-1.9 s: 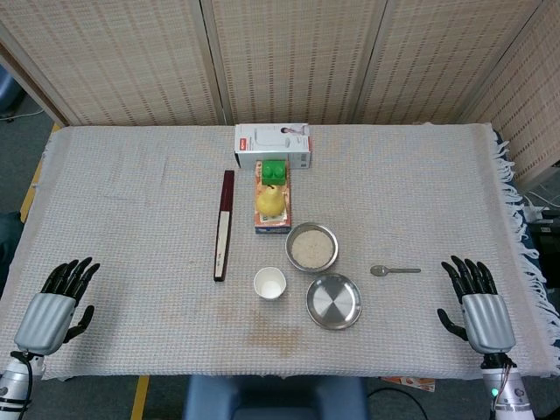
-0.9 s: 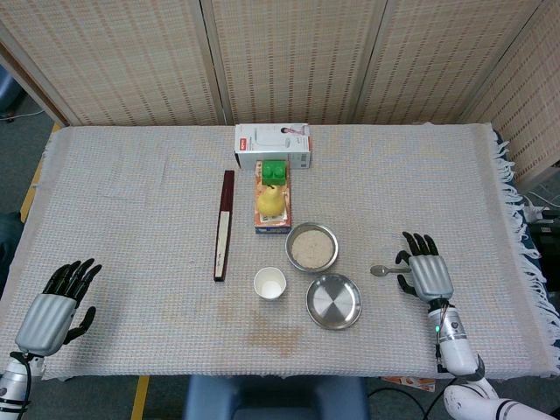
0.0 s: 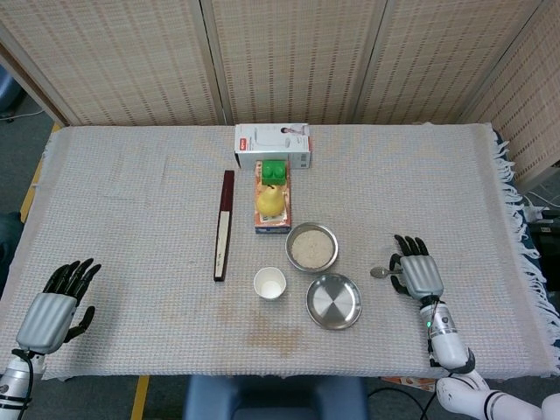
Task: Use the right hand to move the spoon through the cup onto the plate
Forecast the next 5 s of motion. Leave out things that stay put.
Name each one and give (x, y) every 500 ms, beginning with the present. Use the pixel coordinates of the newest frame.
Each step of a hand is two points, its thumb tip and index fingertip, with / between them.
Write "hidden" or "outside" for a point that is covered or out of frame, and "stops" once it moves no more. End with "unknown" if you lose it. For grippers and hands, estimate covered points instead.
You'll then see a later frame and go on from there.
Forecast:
small metal spoon: (394, 272) (395, 273) (396, 273) (399, 263) (373, 238) (348, 229) (334, 233) (326, 238) (328, 241) stops
right robot hand: (393, 276)/(391, 269) (394, 276)/(392, 270) (394, 276)/(393, 270) (397, 267)/(396, 261) (365, 244)/(362, 237) (337, 236)/(332, 229) (322, 240)/(316, 233) (314, 245)/(309, 238) (316, 248)/(311, 241) (324, 248)/(319, 240) (328, 247)/(323, 239)

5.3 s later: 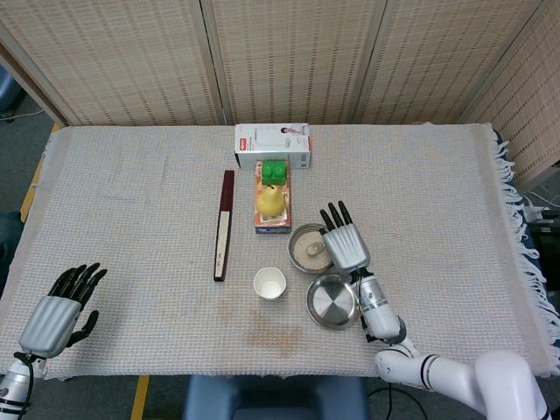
small metal spoon: (329, 242) (308, 245) (287, 255) (283, 261) (285, 262) (281, 262) (277, 265) (269, 270) (303, 257) (337, 279) (339, 289)
right robot hand: (328, 247)/(323, 239) (308, 249)/(303, 240) (288, 259)/(281, 251) (280, 266)/(272, 259) (277, 270)/(269, 262) (273, 270)/(265, 266) (279, 268)/(270, 266) (273, 272)/(264, 271) (295, 264)/(289, 259) (336, 283)/(330, 274) (341, 292)/(335, 282)

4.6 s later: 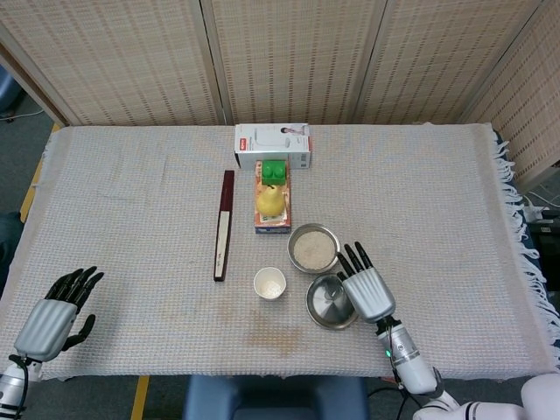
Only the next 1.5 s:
small metal spoon: (344, 285) (338, 290) (333, 294) (333, 294)
left robot hand: (93, 315)/(102, 273) (92, 315)/(102, 273) (89, 313)/(99, 271) (81, 307)/(87, 264)
right robot hand: (345, 288)/(339, 278) (340, 293)/(334, 283) (356, 298)/(351, 282) (437, 300)/(437, 260)

